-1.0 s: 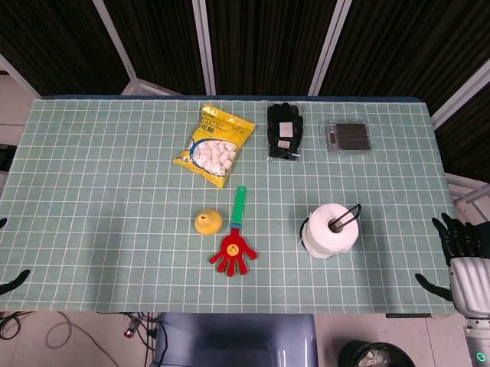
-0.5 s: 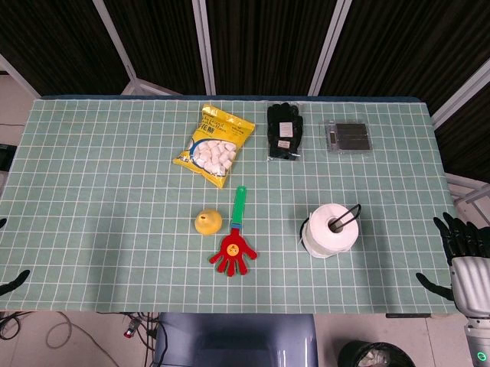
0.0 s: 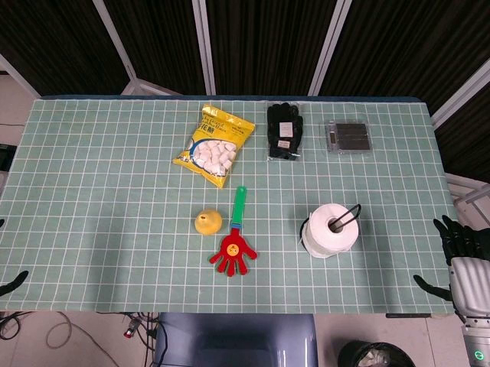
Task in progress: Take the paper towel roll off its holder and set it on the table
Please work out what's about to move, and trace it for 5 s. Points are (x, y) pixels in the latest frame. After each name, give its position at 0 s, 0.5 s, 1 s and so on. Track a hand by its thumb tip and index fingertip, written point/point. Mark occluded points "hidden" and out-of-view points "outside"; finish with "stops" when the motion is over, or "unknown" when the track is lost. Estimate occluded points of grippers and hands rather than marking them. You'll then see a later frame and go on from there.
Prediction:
white paper towel roll: (330, 230) (330, 230) (330, 230) (330, 230) (330, 230) (326, 229) (321, 223) (324, 219) (329, 207) (350, 184) (381, 158)
black wire paper towel holder: (327, 232) (327, 232) (327, 232) (327, 232) (327, 232) (325, 231) (320, 225) (322, 221) (322, 215) (325, 206) (325, 206)
right robot hand: (415, 277)/(434, 220) (390, 278)/(416, 222) (357, 258)/(384, 222) (331, 258)/(354, 215) (322, 255)/(349, 216) (315, 250)/(343, 214) (310, 244)/(338, 208) (315, 239)/(341, 203) (319, 228)/(346, 192) (340, 208)/(371, 166) (368, 188)/(408, 142)

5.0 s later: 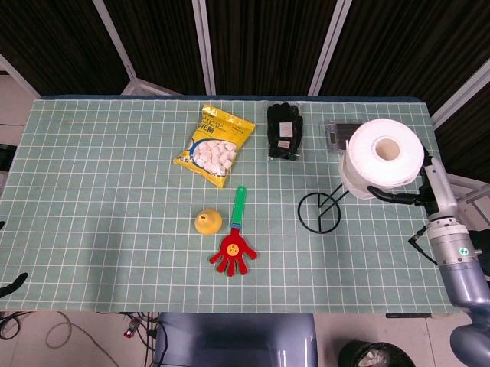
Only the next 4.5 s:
white paper towel roll: (381, 158) (403, 159) (414, 187) (395, 234) (346, 247) (329, 250) (323, 254) stops
right robot hand: (368, 188)/(408, 142) (390, 190)/(432, 152) (404, 217)/(443, 175) (390, 261)/(421, 216) (342, 273)/(365, 224) (324, 274)/(344, 227) (319, 277)/(337, 231) (341, 280)/(356, 226) (406, 280)/(423, 218) (423, 276)/(429, 220)

